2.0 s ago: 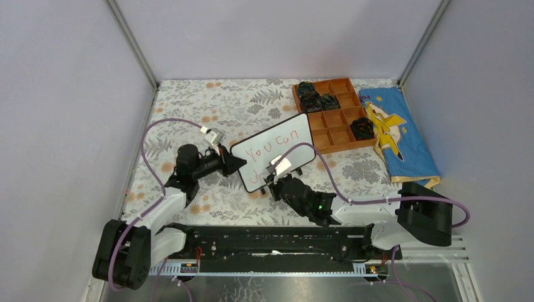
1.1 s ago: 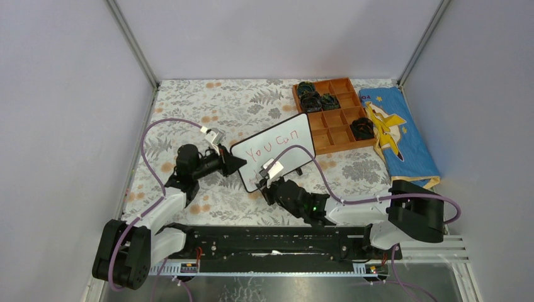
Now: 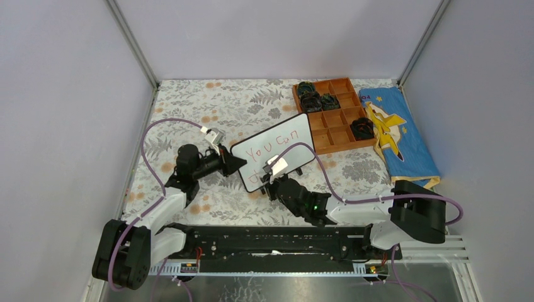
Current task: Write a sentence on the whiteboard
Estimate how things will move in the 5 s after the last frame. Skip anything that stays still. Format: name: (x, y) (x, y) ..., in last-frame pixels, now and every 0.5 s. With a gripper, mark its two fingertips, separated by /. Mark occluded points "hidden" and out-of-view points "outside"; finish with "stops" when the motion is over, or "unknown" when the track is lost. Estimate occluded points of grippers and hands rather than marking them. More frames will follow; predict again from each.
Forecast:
red-ink marker: (265, 179) (270, 178) (273, 174) (270, 178) (270, 178) (270, 178) (272, 178) (274, 176) (272, 175) (271, 174) (275, 167)
robot's right gripper: (262, 177)/(264, 176) (267, 177)/(269, 176) (272, 173)/(274, 172) (268, 176)/(270, 175) (268, 176)/(270, 175) (268, 177)/(270, 176) (271, 178)/(273, 177) (274, 174)/(275, 173) (271, 173)/(272, 172) (268, 176)/(270, 175) (278, 163)/(279, 162)

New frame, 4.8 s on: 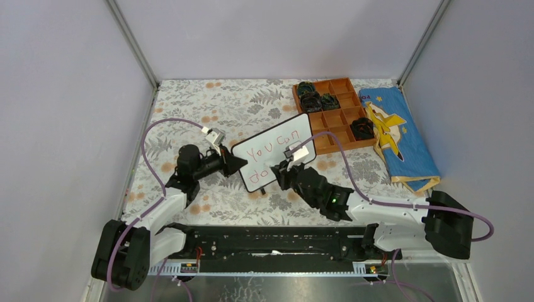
red-ink marker: (273, 168) (280, 166) (280, 168) stops
robot's right gripper: (273, 167)/(275, 166) (280, 165)/(281, 164) (279, 167)/(281, 166) stops

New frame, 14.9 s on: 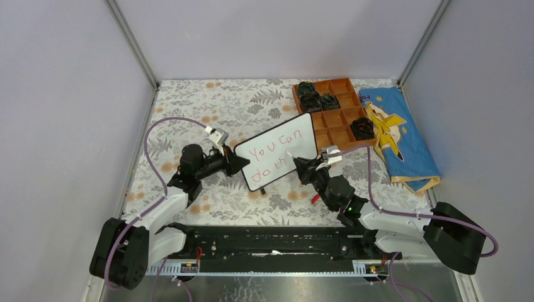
robot's right gripper: (296, 158)/(297, 158) (298, 168)/(299, 167) (298, 169)/(299, 168) (295, 164)/(297, 163) (294, 161)/(295, 161) (296, 163)/(297, 163) (296, 163)/(298, 163) (296, 164)/(297, 164) (297, 166)/(299, 166) (300, 162)/(301, 162) (304, 160)/(305, 160)

